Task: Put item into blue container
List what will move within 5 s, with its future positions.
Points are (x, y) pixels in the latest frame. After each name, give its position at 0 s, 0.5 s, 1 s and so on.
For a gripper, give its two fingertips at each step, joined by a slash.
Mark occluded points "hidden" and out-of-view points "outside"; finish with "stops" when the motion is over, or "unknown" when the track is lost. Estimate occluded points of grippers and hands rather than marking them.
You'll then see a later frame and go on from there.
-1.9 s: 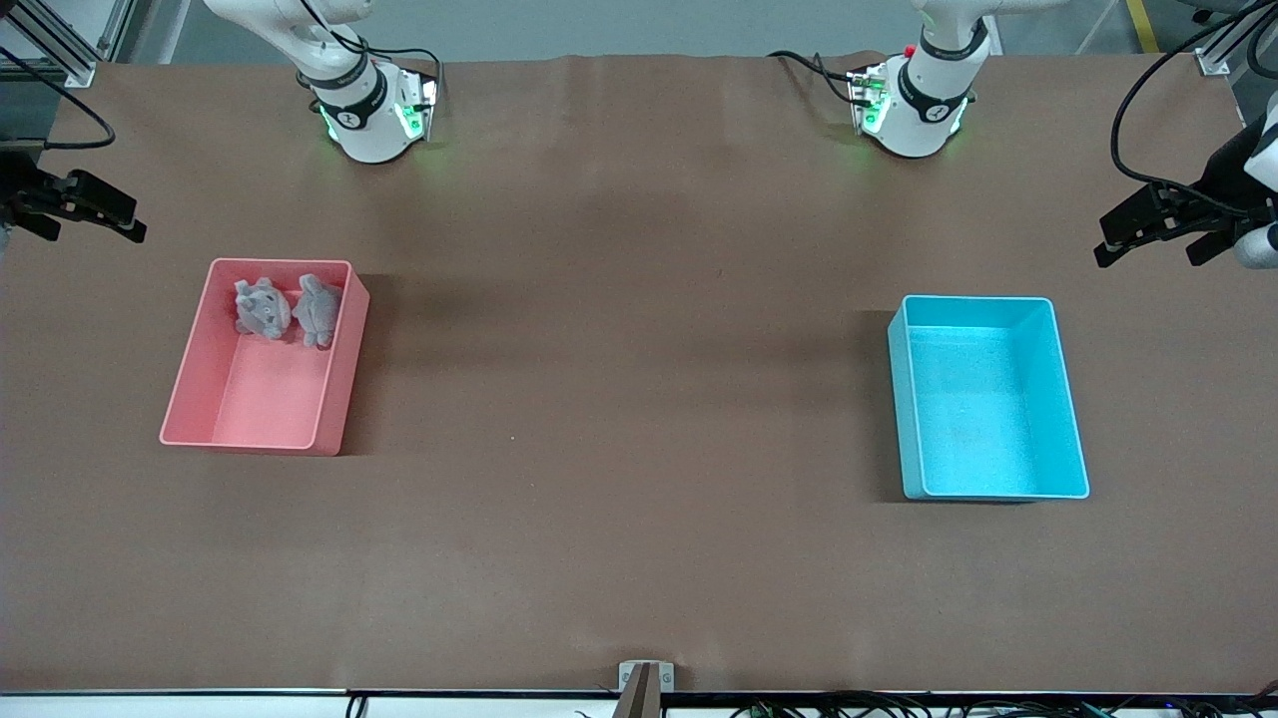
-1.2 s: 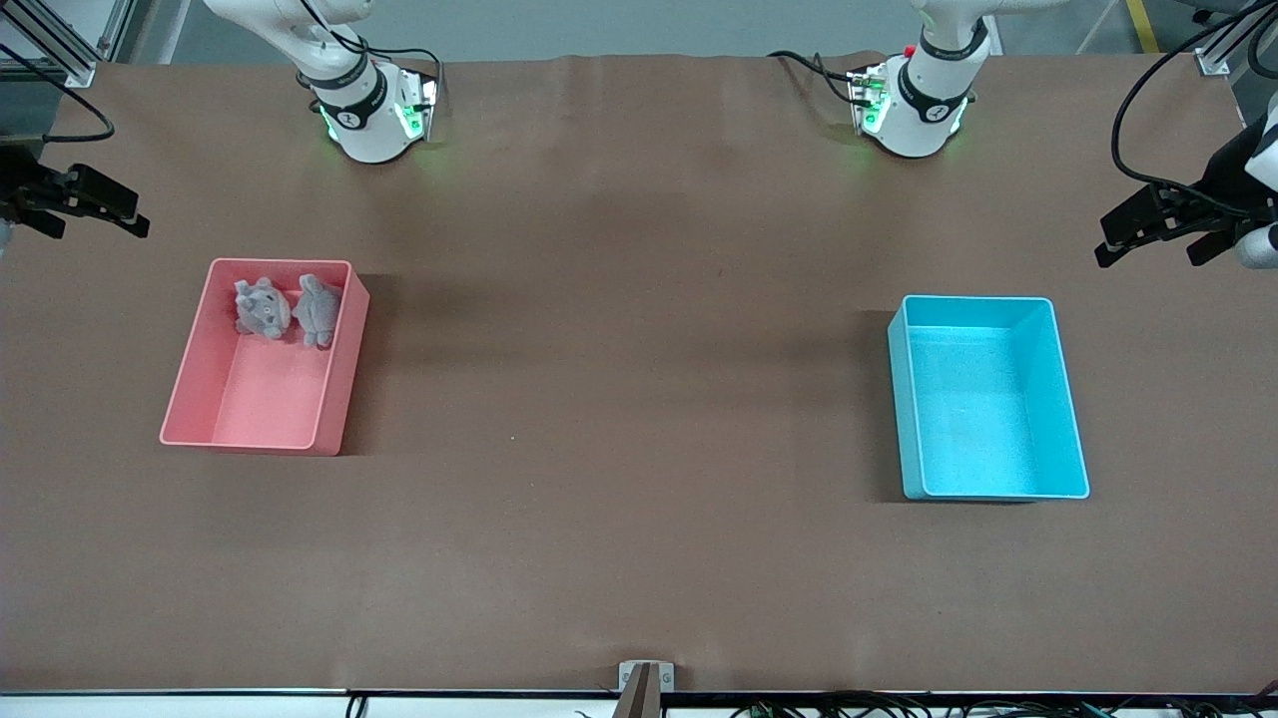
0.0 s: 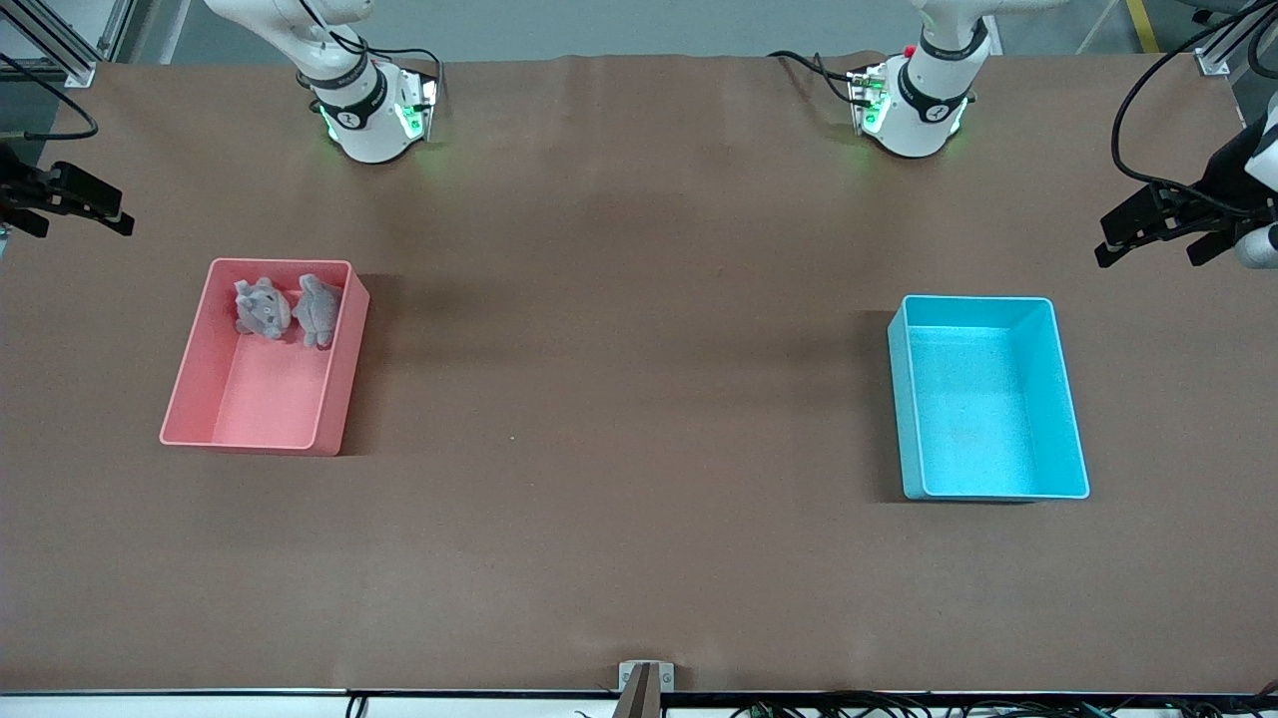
robot's right gripper: (50, 230)/(129, 228) (50, 230)/(129, 228) (44, 229)/(124, 228) (76, 290)/(147, 292) (131, 323)/(192, 330) (202, 329)/(254, 339) (248, 321)/(294, 332) (268, 309)/(314, 320) (278, 307)/(323, 317) (287, 301)/(331, 312) (293, 301)/(333, 311)

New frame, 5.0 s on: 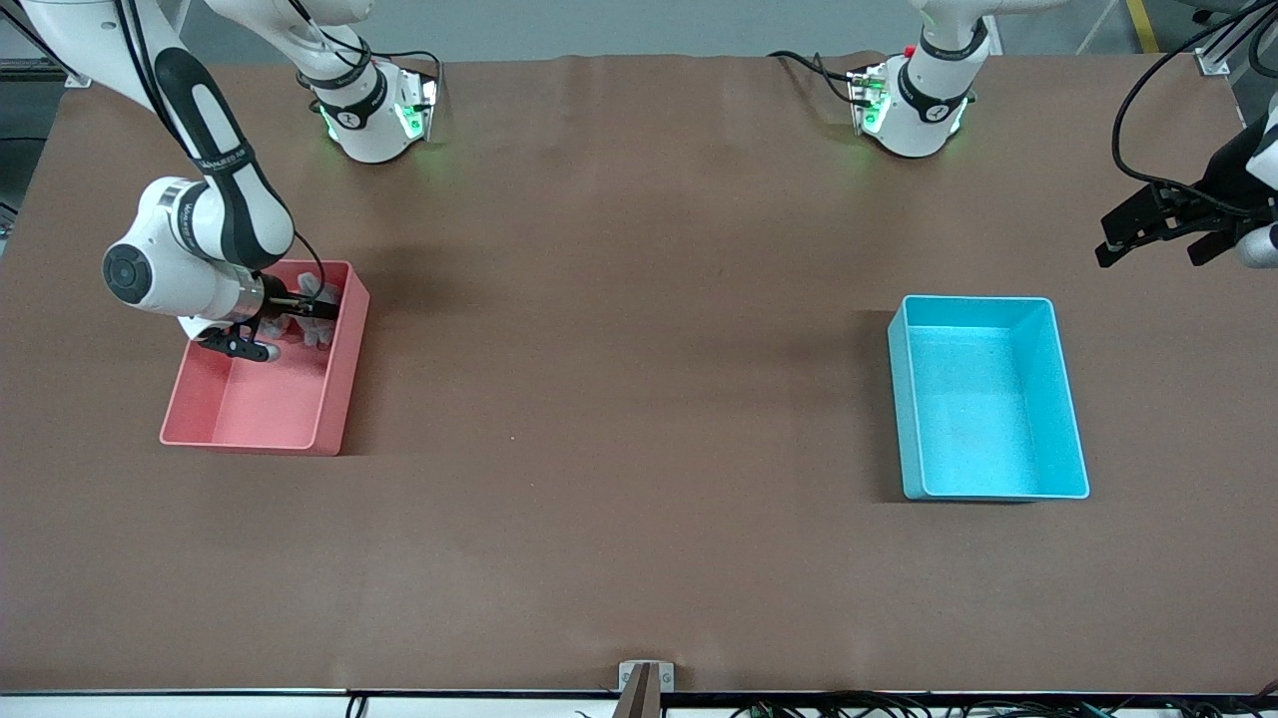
gray plush toy: (317, 309) (315, 308) (312, 307) (341, 312) (387, 318) (505, 346) (598, 379) (614, 392) stops
robot's left gripper: (1101, 262)/(1186, 260) (1101, 262)/(1186, 260) (1101, 262)/(1186, 260) (1101, 262)/(1186, 260) (1103, 262)/(1189, 260) (1107, 263)/(1192, 260) (1099, 262)/(1184, 259) (1015, 282)/(1093, 286) (907, 321)/(978, 324) (795, 348)/(860, 349) (670, 358)/(730, 354)
robot's right gripper: (293, 301)/(333, 311) (309, 306)/(323, 310) (312, 306)/(320, 307) (267, 300)/(275, 302) (330, 304)/(338, 309) (526, 332)/(531, 340) (603, 388)/(606, 397) (623, 384)/(625, 392) (612, 378)/(626, 417) (527, 372)/(558, 421) (360, 345)/(408, 380)

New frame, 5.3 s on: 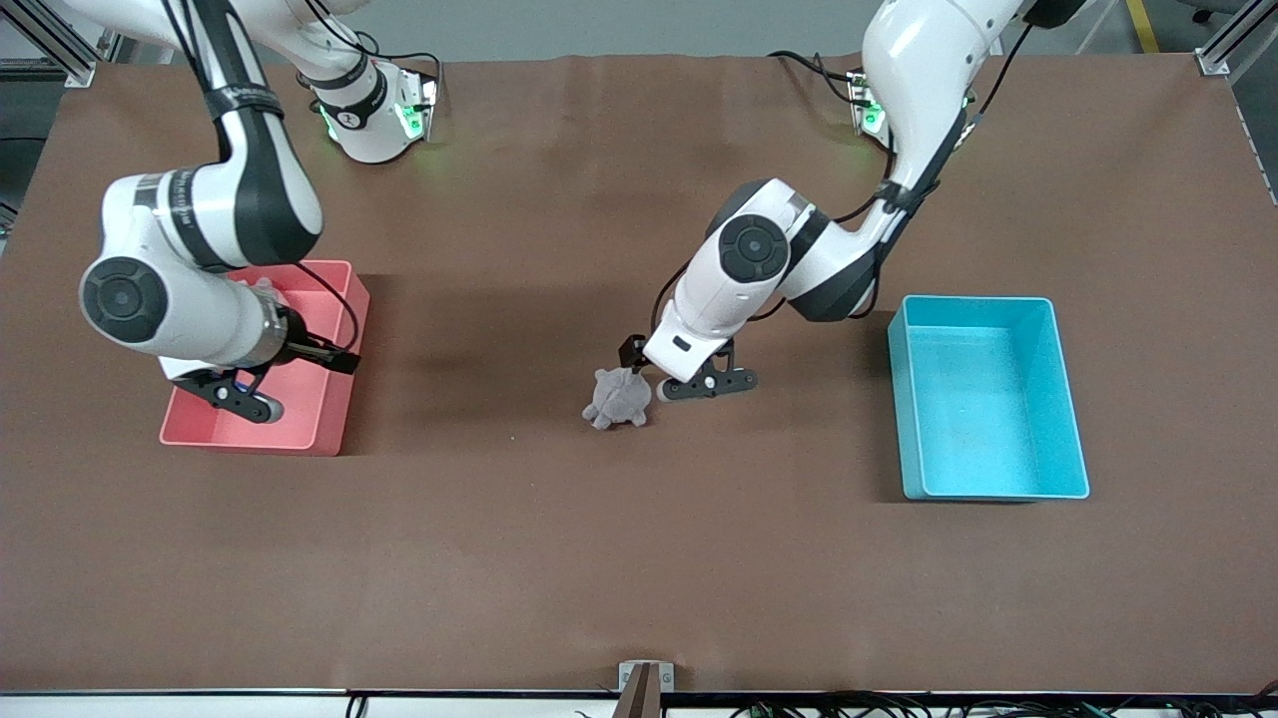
gray plush toy: (619, 397) (619, 397) (619, 397) (619, 397) (633, 403) (689, 419) (828, 404) (966, 390) (991, 394) (984, 398) (981, 403)
gray and white plush toy: (262, 307) (262, 307) (262, 307) (262, 307) (262, 308) (262, 311) (255, 310) (247, 309) (315, 326) (485, 367) (594, 396)
robot's left gripper: (635, 369)/(690, 362) (605, 394)/(655, 379) (605, 398)/(654, 384) (605, 397)/(650, 384) (614, 402)/(628, 397) (685, 414)/(699, 408) (873, 373)/(890, 369) (986, 382)/(1003, 380) (992, 391)/(1008, 390) (981, 392)/(997, 391) (974, 396)/(1000, 396)
robot's right gripper: (293, 333)/(349, 359) (213, 323)/(268, 334) (219, 310)/(269, 315) (229, 307)/(277, 312) (234, 307)/(282, 312) (250, 307)/(286, 312) (259, 310)/(275, 312) (244, 304)/(259, 306) (301, 313)/(317, 320) (489, 357)/(501, 369) (591, 392)/(600, 405)

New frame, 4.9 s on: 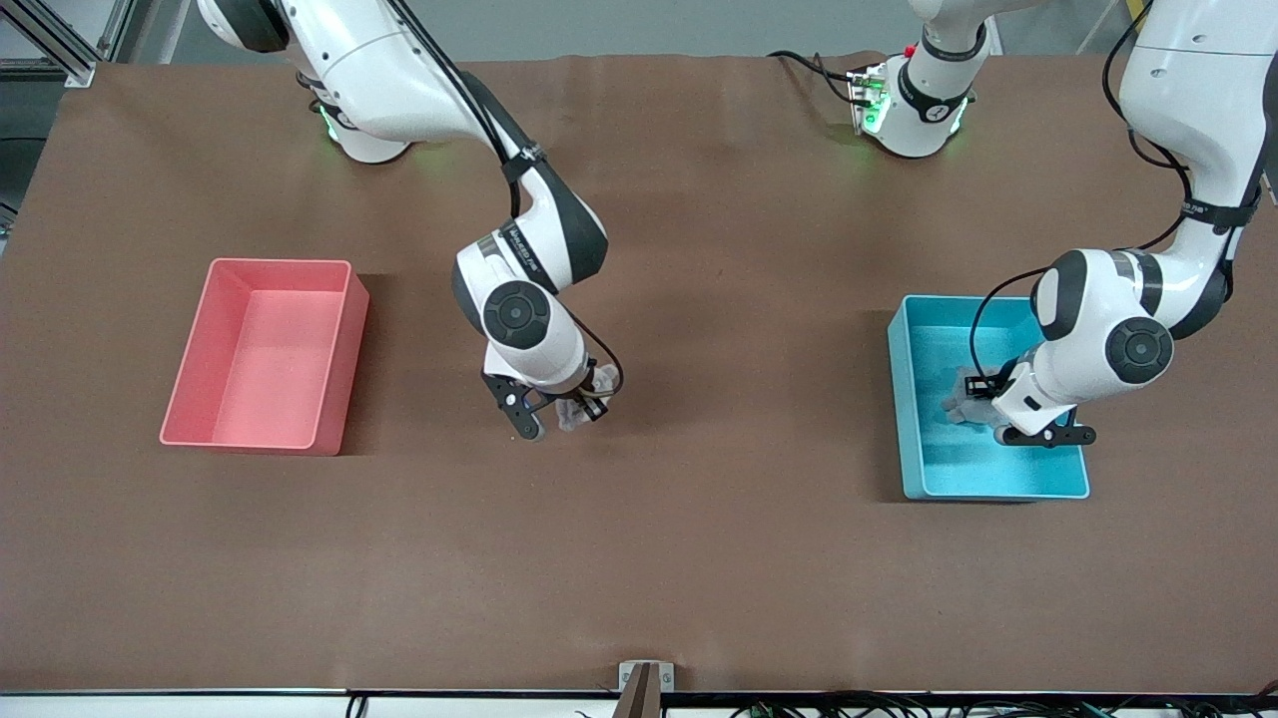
gray and white plush toy: (585, 395) (631, 399) (643, 400) stops
robot's left gripper: (975, 395)/(997, 395) (975, 393)/(1033, 392) (963, 374)/(1027, 376) (897, 371)/(961, 370) (767, 379)/(827, 366) (664, 422)/(713, 396) (624, 429)/(662, 394) (633, 422)/(669, 385) (631, 415)/(668, 379) (623, 426)/(659, 391) (626, 421)/(646, 402)
robot's right gripper: (581, 388)/(590, 401) (634, 389)/(642, 401) (636, 382)/(655, 410) (589, 384)/(627, 424) (402, 391)/(459, 415) (219, 389)/(285, 395) (104, 379)/(174, 387) (86, 376)/(157, 381) (62, 382)/(136, 386) (60, 373)/(135, 378) (51, 341)/(125, 351)

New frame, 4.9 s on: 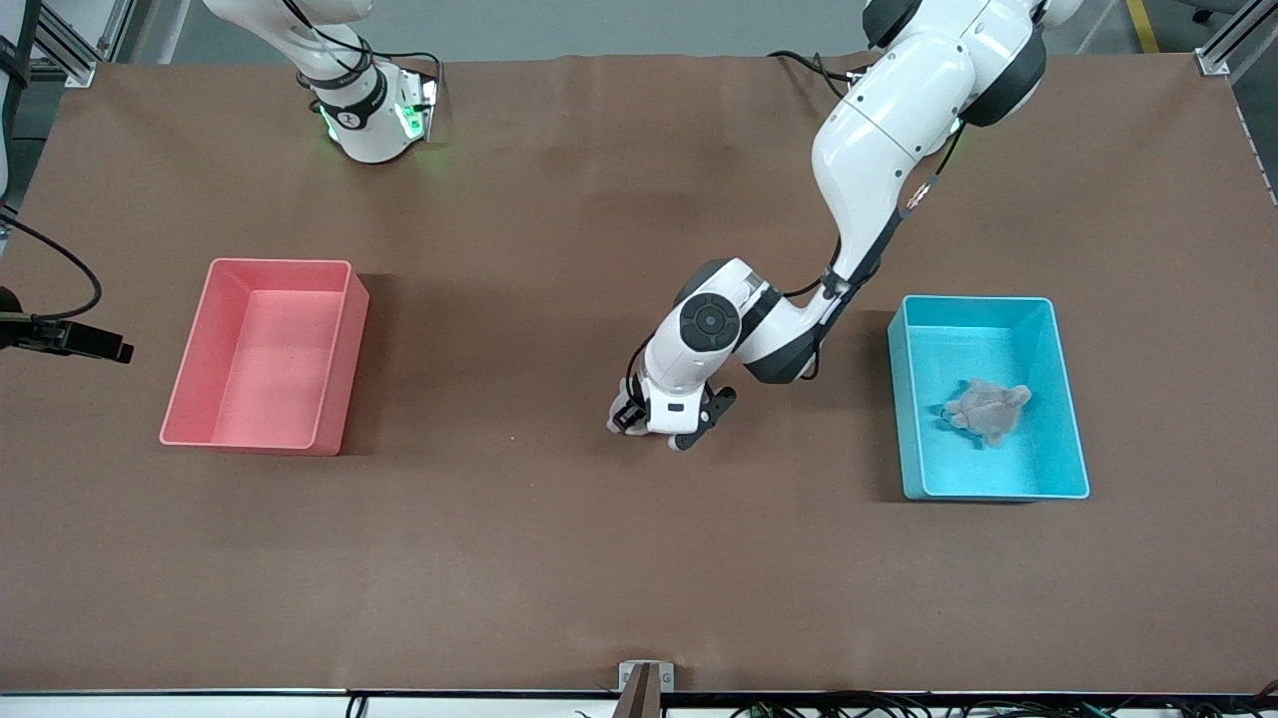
gray and white plush toy: (639, 407) (668, 410) (727, 402) (870, 364) (962, 352) (957, 354) (953, 357) (948, 350) (942, 344) stops
robot's left gripper: (625, 423)/(649, 400) (632, 426)/(643, 415) (714, 413)/(729, 402) (873, 361)/(892, 355) (965, 349)/(984, 347) (961, 354)/(979, 353) (947, 359)/(964, 359) (947, 359)/(983, 362) (978, 345)/(1036, 349) (1046, 319)/(1116, 320) (1116, 286)/(1200, 285)
robot's right gripper: (53, 345)/(127, 355) (49, 327)/(124, 336) (49, 308)/(124, 315) (37, 275)/(114, 281) (45, 262)/(123, 267) (42, 261)/(121, 263) (50, 255)/(129, 257) (59, 250)/(137, 251) stops

